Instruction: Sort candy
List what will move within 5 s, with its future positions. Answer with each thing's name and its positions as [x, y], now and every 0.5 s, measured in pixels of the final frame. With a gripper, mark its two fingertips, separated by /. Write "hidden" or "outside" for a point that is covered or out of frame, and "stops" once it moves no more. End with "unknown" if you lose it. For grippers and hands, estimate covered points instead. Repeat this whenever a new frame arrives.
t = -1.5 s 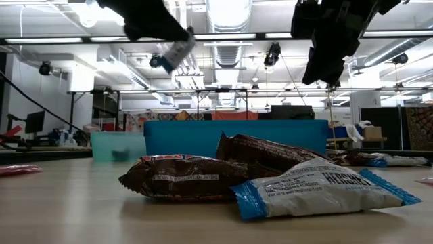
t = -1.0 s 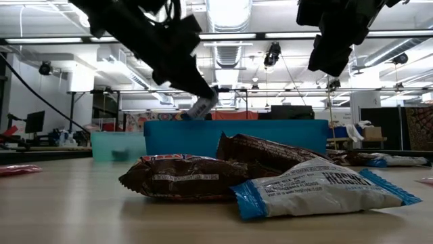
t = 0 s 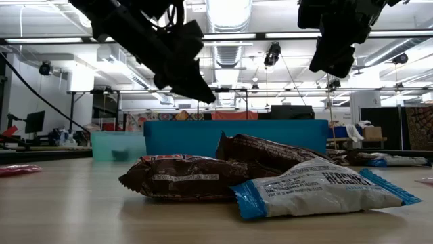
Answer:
brown candy bar: [340, 158] [340, 158] [340, 158] [340, 158] [340, 158] [341, 158] [329, 140] [314, 116] [302, 83] [318, 104] [337, 146]
white and blue Hershey's bar: [337, 156] [337, 156] [337, 156] [337, 156] [337, 156] [337, 156] [328, 143] [318, 127] [309, 103] [332, 117] [363, 147]
robot's left gripper: [209, 100]/[212, 99] [203, 49]/[204, 46] [183, 23]/[184, 19] [183, 23]/[183, 19] [183, 23]/[183, 19] [183, 23]/[183, 19] [182, 26]/[182, 23] [182, 26]/[182, 21] [185, 35]/[184, 27] stops
robot's right gripper: [312, 68]/[312, 68] [335, 104]/[335, 104] [331, 111]/[332, 112] [321, 115]/[330, 117] [323, 138]/[332, 138] [329, 152]/[337, 152] [332, 155]/[334, 155] [318, 135]/[319, 135] [301, 75]/[301, 76] [322, 96]/[323, 97] [333, 151]/[336, 150]

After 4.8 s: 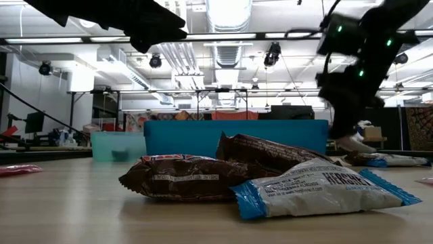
brown candy bar: [336, 144] [338, 149] [340, 153] [338, 148] [319, 103] [297, 55] [282, 46] [270, 47] [225, 68] [180, 90] [143, 112]
white and blue Hershey's bar: [356, 145] [373, 150] [391, 156] [405, 160] stops
robot's left gripper: [185, 34]/[184, 26] [185, 35]/[183, 26] [185, 35]/[183, 26] [185, 34]/[183, 26] [185, 33]/[184, 25] [206, 13]/[203, 2] [241, 9]/[239, 1] [258, 30]/[258, 23] [257, 21]/[257, 21] [198, 50]/[198, 50] [140, 104]/[140, 104]
robot's right gripper: [333, 135]/[334, 135] [327, 151]/[334, 148] [317, 149]/[326, 147] [321, 154]/[323, 154] [307, 102]/[308, 103] [281, 45]/[281, 47] [262, 44]/[262, 46] [260, 39]/[260, 41] [260, 29]/[257, 39] [263, 20]/[261, 36] [261, 31]/[261, 45]

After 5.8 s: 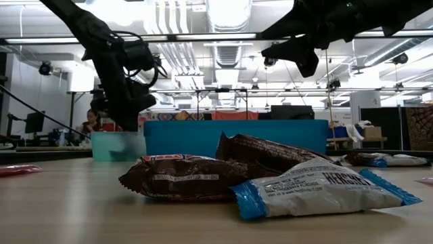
white and blue Hershey's bar: [399, 161] [399, 161] [399, 161] [399, 161] [399, 161] [400, 161] [402, 155] [386, 134] [322, 117] [258, 99] hidden
robot's left gripper: [131, 133]/[134, 133] [131, 115]/[136, 115] [160, 70]/[162, 66] [160, 56]/[161, 51] [160, 56]/[161, 52] [161, 56]/[161, 53] [160, 57]/[161, 53] [160, 57]/[161, 53] [159, 55]/[159, 50] [136, 66]/[137, 59] [80, 92]/[83, 85]
robot's right gripper: [262, 38]/[263, 53] [262, 40]/[264, 56] [302, 99]/[309, 106] [390, 130]/[386, 129] [417, 149]/[404, 145] [414, 168]/[402, 162] [413, 164]/[411, 163] [391, 125]/[390, 125] [303, 79]/[303, 80] [259, 108]/[259, 108] [263, 135]/[264, 134]

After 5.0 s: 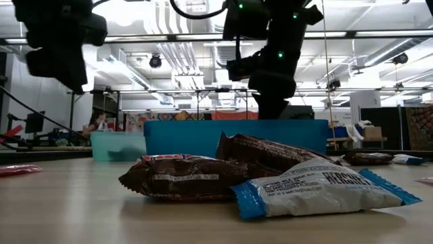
pink candy packet: [15, 170] [15, 170] [15, 170] [15, 170] [19, 167] [65, 99] [134, 12] [145, 17] [161, 26] [178, 35] [191, 55]
robot's left gripper: [80, 92]/[83, 85] [19, 115]/[26, 109] outside/[1, 152] [3, 172]/[16, 176] [15, 169]/[17, 170] [96, 88]/[96, 86] outside outside [188, 13]/[185, 11] [192, 13]/[189, 11] [185, 34]/[175, 25]
robot's right gripper: [263, 135]/[264, 134] [262, 133]/[262, 131] [259, 133]/[258, 130] [256, 132]/[256, 130] [256, 132]/[256, 130] [252, 104]/[252, 104] [213, 67]/[213, 72] [207, 4]/[201, 18] [207, 2]/[201, 17] [204, 8]/[203, 10] [203, 14]/[203, 14]

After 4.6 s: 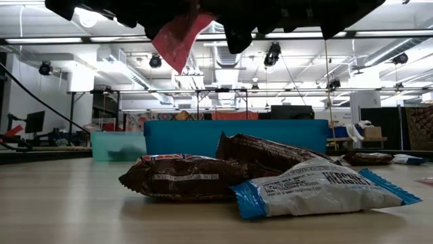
pink candy packet: [181, 37] [193, 60] hidden hidden hidden hidden hidden hidden hidden hidden hidden
brown candy bar: hidden hidden hidden hidden hidden hidden hidden hidden hidden [29, 114] [94, 110]
robot's left gripper: [191, 14]/[189, 11] [178, 41]/[168, 32] [138, 75]/[135, 72] [118, 90]/[115, 88] [104, 96]/[99, 92] [19, 104]/outside outside outside outside [47, 97]/[40, 95] [132, 83]/[131, 83]
robot's right gripper: [204, 9]/[203, 9] [203, 23]/[203, 23] [242, 87]/[242, 87] [253, 112]/[255, 112] [246, 106]/[254, 107] [237, 83]/[245, 86] [238, 72]/[244, 76] [237, 73]/[244, 77] [238, 68]/[244, 72] [244, 43]/[249, 49] [247, 44]/[251, 51]

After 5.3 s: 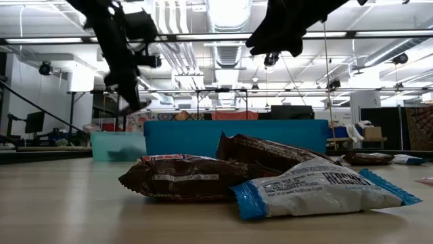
brown candy bar: [133, 108] [124, 144] [122, 150] stops
white and blue Hershey's bar: [347, 159] [347, 159] [347, 159] [347, 159] [347, 159] [347, 159] [347, 159] [348, 158] [348, 150] [319, 101] [271, 79]
robot's left gripper: [137, 107]/[136, 108] [128, 137]/[126, 139] [129, 132]/[127, 135] [140, 113]/[142, 113] [169, 60]/[168, 52] [171, 44]/[169, 34] [172, 43]/[169, 34] [172, 44]/[169, 36] [173, 44]/[169, 36] [177, 59]/[175, 51] [179, 58]/[176, 50]
robot's right gripper: [249, 46]/[252, 52] [249, 47]/[253, 54] [253, 54]/[258, 60] [256, 58]/[261, 64] [302, 102]/[308, 103] [346, 118]/[350, 118] [358, 145]/[353, 143] [364, 161]/[359, 158] [356, 148]/[356, 148] [321, 102]/[321, 102] [262, 68]/[261, 69]

